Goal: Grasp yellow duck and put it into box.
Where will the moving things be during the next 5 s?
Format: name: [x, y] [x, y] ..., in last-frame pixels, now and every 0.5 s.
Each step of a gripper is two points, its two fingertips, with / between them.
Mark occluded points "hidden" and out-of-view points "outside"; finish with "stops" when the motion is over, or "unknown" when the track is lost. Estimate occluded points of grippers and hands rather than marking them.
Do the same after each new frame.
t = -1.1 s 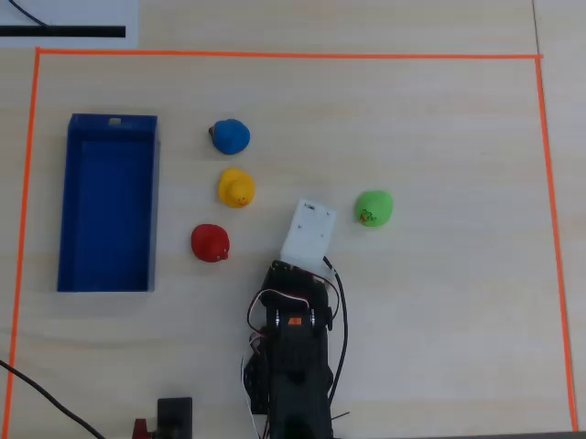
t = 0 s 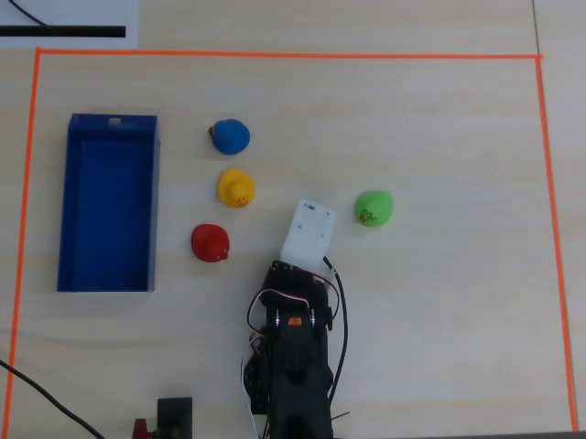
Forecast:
gripper: [291, 270]/[289, 269] [291, 270]/[289, 269] [291, 270]/[289, 269] [291, 270]/[289, 269] [291, 270]/[289, 269] [291, 270]/[289, 269] [291, 270]/[291, 269] [286, 203]/[235, 181] [264, 207]/[218, 188] [257, 202]/[219, 186] [259, 191]/[254, 188]

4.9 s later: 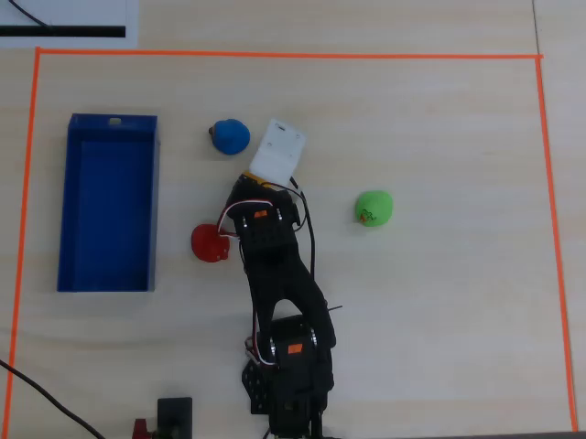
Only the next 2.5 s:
yellow rubber duck: [254, 188] [191, 204] hidden hidden [91, 248] [92, 247]
gripper: [257, 194]/[251, 191] [189, 215]/[183, 212] [118, 240]/[112, 239] [117, 239]/[76, 233] [247, 183]/[247, 183] [286, 246]/[286, 246]

